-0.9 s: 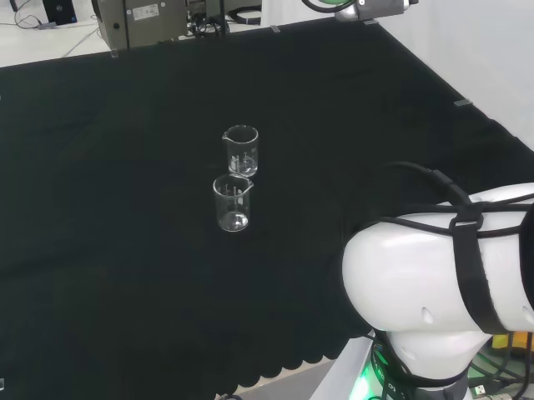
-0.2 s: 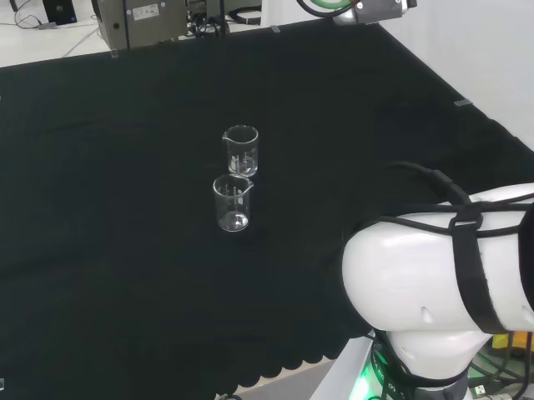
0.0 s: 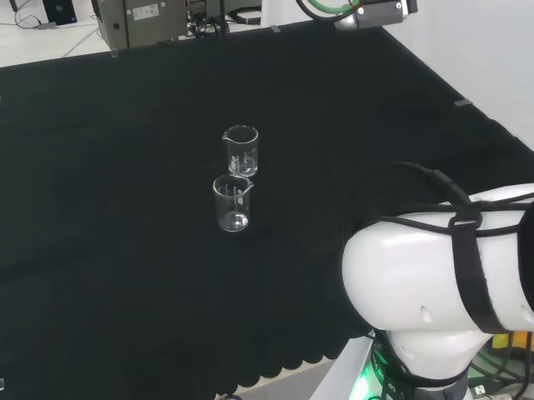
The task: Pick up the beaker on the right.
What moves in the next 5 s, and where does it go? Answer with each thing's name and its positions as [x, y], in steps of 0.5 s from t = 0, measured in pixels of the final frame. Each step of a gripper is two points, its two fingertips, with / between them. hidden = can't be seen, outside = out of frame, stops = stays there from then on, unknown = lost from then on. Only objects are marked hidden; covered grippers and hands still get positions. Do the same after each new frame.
white and black robot gripper: outside outside [273, 47]/[281, 11] [265, 76]/[272, 36] [259, 96]/[264, 57] [260, 116]/[266, 79] [260, 132]/[265, 96] [255, 140]/[257, 103] [250, 149]/[249, 111] [241, 154]/[239, 116] [233, 158]/[231, 119]

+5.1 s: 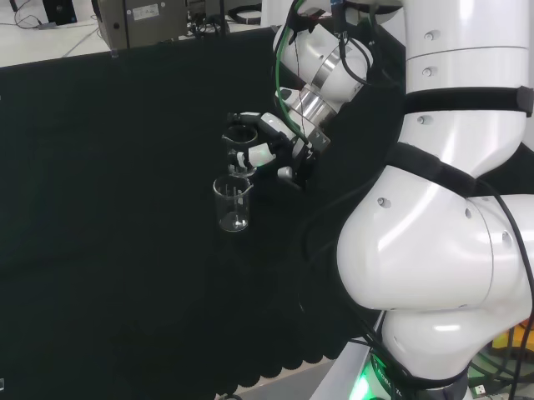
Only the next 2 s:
clear glass beaker: [242, 151] [242, 151] [242, 150] [245, 133] [249, 115]
white and black robot gripper: [231, 158]/[229, 119] [231, 156]/[231, 126] [230, 157]/[232, 129] [232, 142]/[237, 109] [233, 126]/[242, 90]

